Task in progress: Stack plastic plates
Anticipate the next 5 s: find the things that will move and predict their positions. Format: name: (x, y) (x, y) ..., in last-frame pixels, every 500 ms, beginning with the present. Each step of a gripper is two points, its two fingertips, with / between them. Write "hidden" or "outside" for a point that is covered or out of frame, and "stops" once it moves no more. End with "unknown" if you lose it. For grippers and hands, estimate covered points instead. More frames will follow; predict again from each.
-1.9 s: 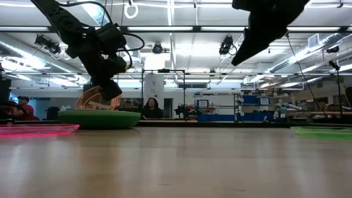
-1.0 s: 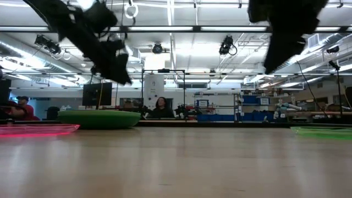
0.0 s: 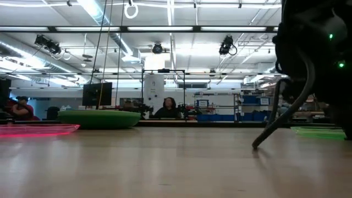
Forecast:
translucent light green plate: (329, 132) (316, 125) (231, 84) (222, 63) (213, 47) (194, 29) (184, 25) (134, 57) (95, 88) (99, 101) (104, 100)
robot's left gripper: outside outside (143, 38)/(141, 34) (164, 23)/(158, 10) (175, 30)/(165, 11) (176, 14)/outside (178, 2)/(177, 1) (149, 43)/(149, 43) (103, 87)/(104, 87) (109, 100)/(109, 101) (108, 93)/(110, 101)
robot's right gripper: outside (344, 126)/(343, 126) (260, 73)/(260, 73) (262, 34)/(262, 34) (257, 23)/(257, 23) outside outside/(225, 5) outside (271, 46)/(259, 52) (262, 36)/(250, 42) (271, 37)/(258, 45)

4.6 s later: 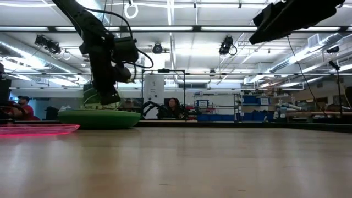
translucent light green plate: (101, 102) (105, 100) (110, 108) (109, 109) (109, 109) (109, 109) (109, 109) (108, 111) (91, 111) (91, 111) (95, 111)
large opaque green plate: (99, 119) (99, 119) (99, 119) (99, 119) (99, 119) (99, 119) (99, 119) (99, 119) (91, 119) stops
robot's left gripper: (108, 100)/(109, 102) (113, 86)/(115, 94) (108, 66)/(112, 71) (116, 72)/(123, 76) (111, 105)/(119, 109) (101, 106)/(109, 110) (95, 105)/(102, 109) (81, 111)/(88, 116) (69, 105)/(76, 112) (86, 97)/(94, 102) (96, 110)/(103, 115)
robot's right gripper: (265, 36)/(252, 43) (271, 38)/(258, 45) (272, 38)/(259, 45) (279, 35)/(264, 43) (319, 17)/(293, 31) (327, 12)/(300, 29) (339, 8)/(309, 28) outside/(333, 18) outside/(340, 9) outside/(327, 10) outside/(331, 9)

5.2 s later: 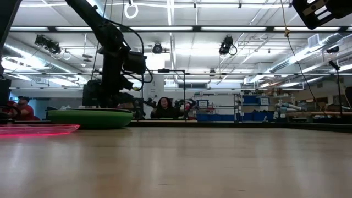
robot's left gripper: (104, 111)/(111, 115) (96, 92)/(102, 96) (93, 63)/(101, 61) (83, 64)/(94, 62) (81, 52)/(98, 50) (72, 61)/(88, 61) (68, 73)/(82, 75) (59, 99)/(78, 105) (67, 117)/(86, 122) (90, 121)/(110, 124) (86, 126)/(107, 130)
robot's right gripper: outside/(330, 9) outside/(318, 11) outside/(247, 2) outside/(237, 6) outside/(237, 1) outside outside outside/(238, 0) outside/(230, 6) outside/(230, 6) outside/(232, 9)

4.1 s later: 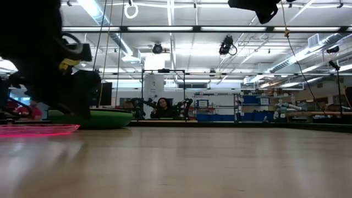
translucent pink plate: (35, 130) (33, 130) (31, 130) (30, 130) (29, 130) (29, 130) (29, 130) (29, 130) (29, 130) (29, 130) (26, 131)
robot's left gripper: (69, 114)/(88, 119) (94, 121)/(114, 124) (83, 129)/(104, 132) (79, 122)/(100, 126) (60, 111)/(80, 115) (33, 93)/(50, 96) (46, 74)/(60, 72) (62, 89)/(83, 90) (76, 89)/(98, 87) (68, 114)/(91, 117) (56, 133)/(80, 135)
robot's right gripper: outside/(230, 6) outside/(230, 6) outside/(231, 8) outside/(230, 5) outside outside (159, 19)/(164, 22) (175, 50)/(180, 50) (197, 18)/(199, 22) (202, 12)/(204, 16) (200, 22)/(203, 25)

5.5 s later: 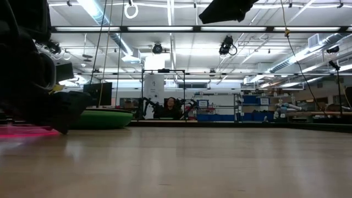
translucent pink plate: (23, 130) (22, 127) (42, 96) (83, 70) (85, 84) (88, 99) (90, 111) (90, 111) stops
robot's left gripper: (44, 132)/(59, 135) (44, 129)/(45, 129) (77, 90)/(77, 90) (105, 70)/(105, 70) (120, 101)/(120, 101) (116, 111)/(117, 111) (113, 111)/(119, 114) (113, 106)/(119, 109) (121, 95)/(127, 97) (102, 110)/(108, 112) (116, 106)/(122, 106)
robot's right gripper: (201, 18)/(203, 22) (203, 19)/(205, 23) (225, 53)/(225, 54) (246, 78)/(245, 80) (248, 81)/(247, 81) (247, 80)/(247, 81) (245, 71)/(242, 74) (245, 71)/(242, 75) (245, 71)/(242, 75) (255, 71)/(250, 77) (255, 69)/(250, 75)

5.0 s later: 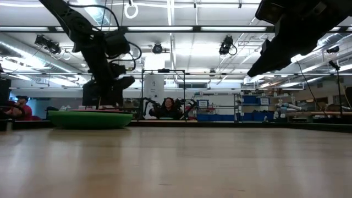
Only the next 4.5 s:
translucent pink plate: (92, 112) (92, 112) (92, 112) (91, 112) (89, 112) (86, 111) (84, 109) hidden hidden hidden
robot's left gripper: (116, 106)/(122, 106) (123, 106)/(130, 105) (116, 109)/(124, 110) (116, 103)/(124, 105) (121, 108)/(130, 110) (113, 106)/(122, 109) (109, 98)/(119, 101) (91, 95)/(100, 100) (112, 66)/(117, 66) (123, 34)/(123, 34)
robot's right gripper: (255, 69)/(250, 75) (253, 68)/(248, 74) (244, 69)/(241, 74) (243, 70)/(240, 74) (243, 70)/(240, 74) (244, 70)/(240, 75) (244, 71)/(241, 75) (245, 73)/(242, 77) (233, 58)/(230, 62) (202, 37)/(201, 42)

